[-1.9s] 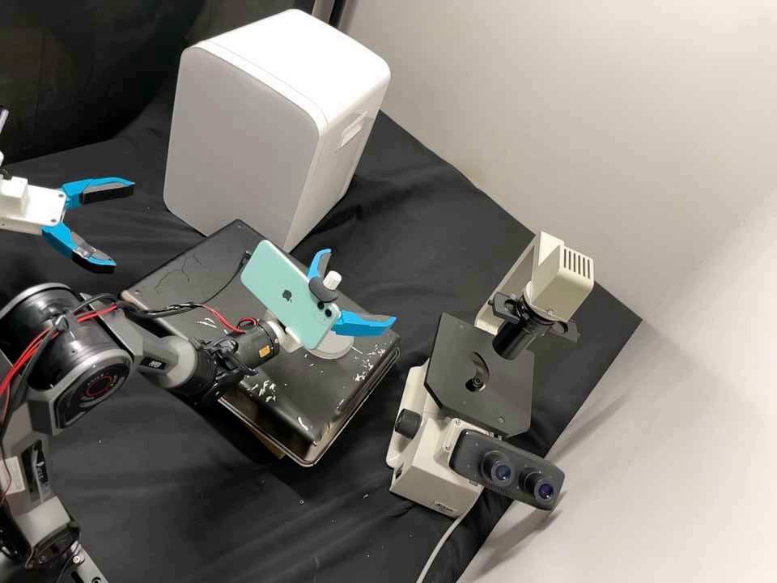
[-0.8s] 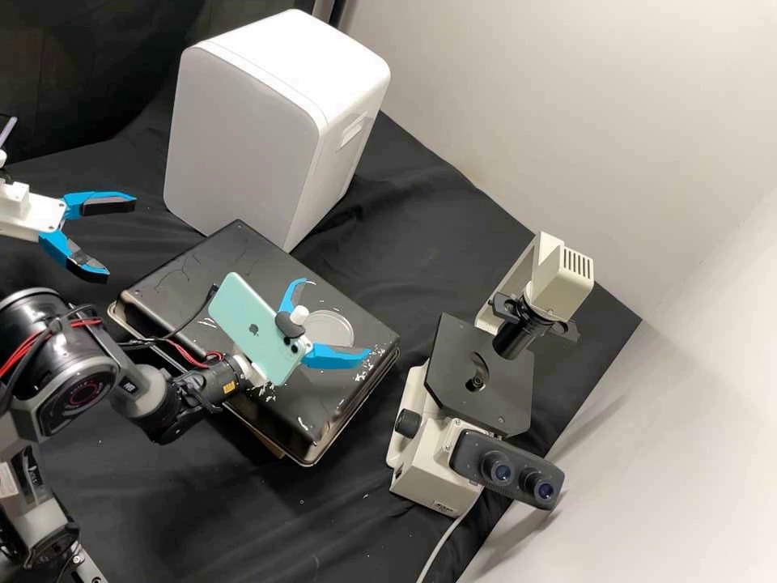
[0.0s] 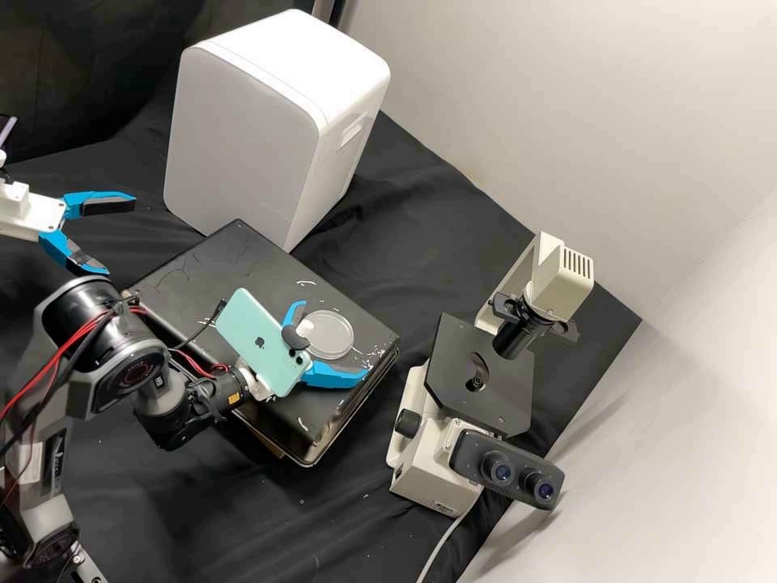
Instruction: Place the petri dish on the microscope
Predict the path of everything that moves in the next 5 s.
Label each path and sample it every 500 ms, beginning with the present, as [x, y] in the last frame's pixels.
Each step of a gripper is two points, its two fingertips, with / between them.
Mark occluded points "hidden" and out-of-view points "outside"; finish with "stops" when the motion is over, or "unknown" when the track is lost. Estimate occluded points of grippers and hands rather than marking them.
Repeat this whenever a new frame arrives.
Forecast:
clear petri dish: [327, 334] [330, 334] [330, 334] [332, 336] [335, 339] [338, 341] [350, 342] [349, 338] [349, 334] [342, 333] [327, 336]
right gripper: [305, 302]/[369, 370] [314, 298]/[375, 366] [316, 297]/[374, 359] [322, 300]/[370, 353] [329, 304]/[372, 353] [333, 306]/[374, 353] [345, 306]/[385, 361] [344, 302]/[385, 356] [344, 298]/[385, 352] [337, 297]/[378, 350] [320, 301]/[362, 351]

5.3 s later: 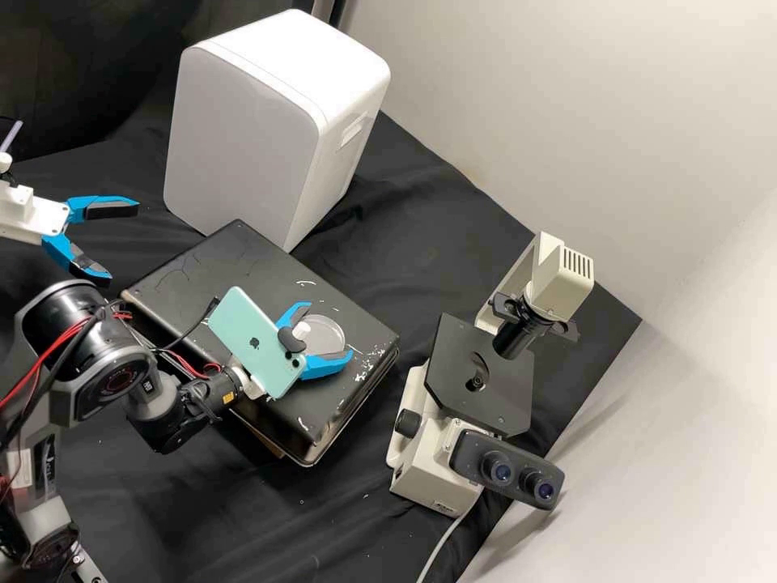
clear petri dish: [318, 338] [318, 339] [318, 340] [318, 341] [318, 341] [318, 341] [319, 342] [322, 343] [324, 345] [332, 348] [349, 345]
right gripper: [311, 304]/[353, 351] [306, 302]/[354, 357] [301, 301]/[355, 363] [296, 300]/[356, 369] [297, 301]/[358, 370] [301, 300]/[362, 369] [307, 303]/[363, 365] [311, 306]/[363, 363] [316, 309]/[362, 361] [326, 312]/[367, 363] [343, 308]/[383, 364]

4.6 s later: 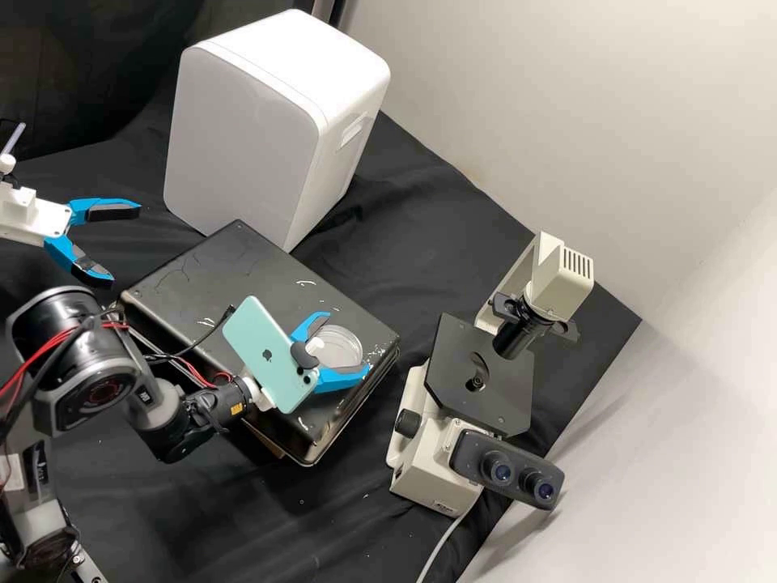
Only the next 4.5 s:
clear petri dish: [335, 349] [351, 344] [358, 346] [388, 353] [416, 362] [432, 375] [449, 372] [461, 368] [467, 365] [469, 366]
right gripper: [330, 313]/[370, 366] [345, 308]/[385, 363] [353, 308]/[392, 367] [386, 316]/[422, 375] [417, 324]/[450, 384] [435, 338]/[466, 397] [449, 335]/[481, 392] [461, 331]/[493, 387] [467, 328]/[500, 383] [467, 329]/[500, 384]

